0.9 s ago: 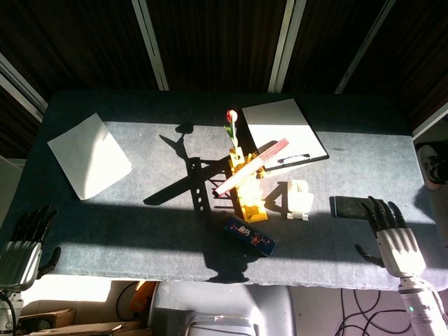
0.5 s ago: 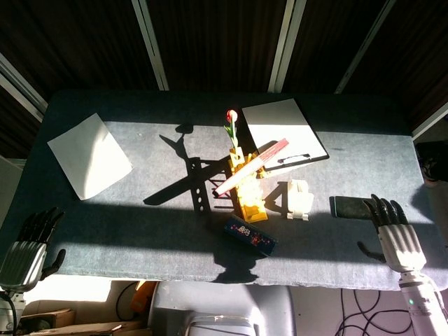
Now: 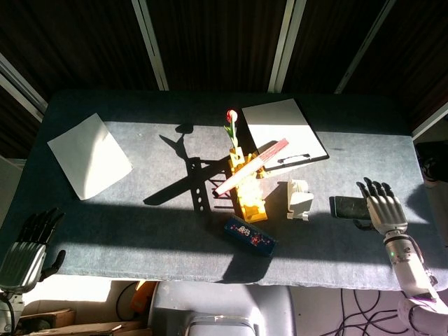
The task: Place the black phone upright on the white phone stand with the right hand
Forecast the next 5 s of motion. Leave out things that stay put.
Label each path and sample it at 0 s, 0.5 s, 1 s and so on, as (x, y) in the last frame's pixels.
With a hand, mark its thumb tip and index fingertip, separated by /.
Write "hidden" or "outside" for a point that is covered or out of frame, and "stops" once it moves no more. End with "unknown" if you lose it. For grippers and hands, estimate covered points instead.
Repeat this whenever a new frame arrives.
black phone: (363, 209) (363, 209) (363, 209) (363, 209) (364, 209) (366, 208) (366, 206) (360, 192) (331, 179) (315, 181) (310, 188)
right robot hand: (355, 221)/(358, 183) (351, 221)/(352, 186) (349, 223)/(351, 193) (351, 222)/(354, 193) (353, 222)/(357, 193) (355, 221)/(359, 193) (353, 220)/(356, 191) (352, 207)/(347, 180) (335, 193)/(312, 178) (327, 189)/(298, 178) (322, 196)/(294, 184)

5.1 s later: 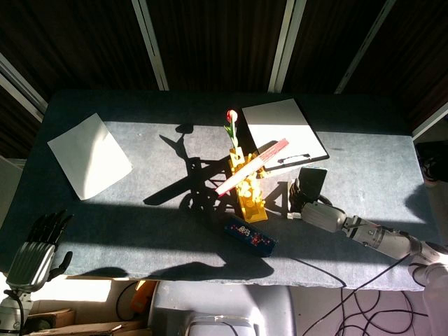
black phone: (309, 190) (311, 190) (307, 195) stops
left robot hand: (70, 253)/(72, 216) (74, 256)/(78, 219) (74, 258)/(80, 220) (76, 260)/(83, 223) stops
right robot hand: (321, 197)/(293, 186) (323, 195)/(295, 186) (319, 200)/(291, 190) (318, 202)/(290, 191) (316, 204)/(288, 193) (316, 204)/(289, 192) (317, 204)/(288, 189) (317, 204)/(284, 188) (317, 204)/(283, 189) (317, 207)/(282, 190) (308, 226)/(281, 202)

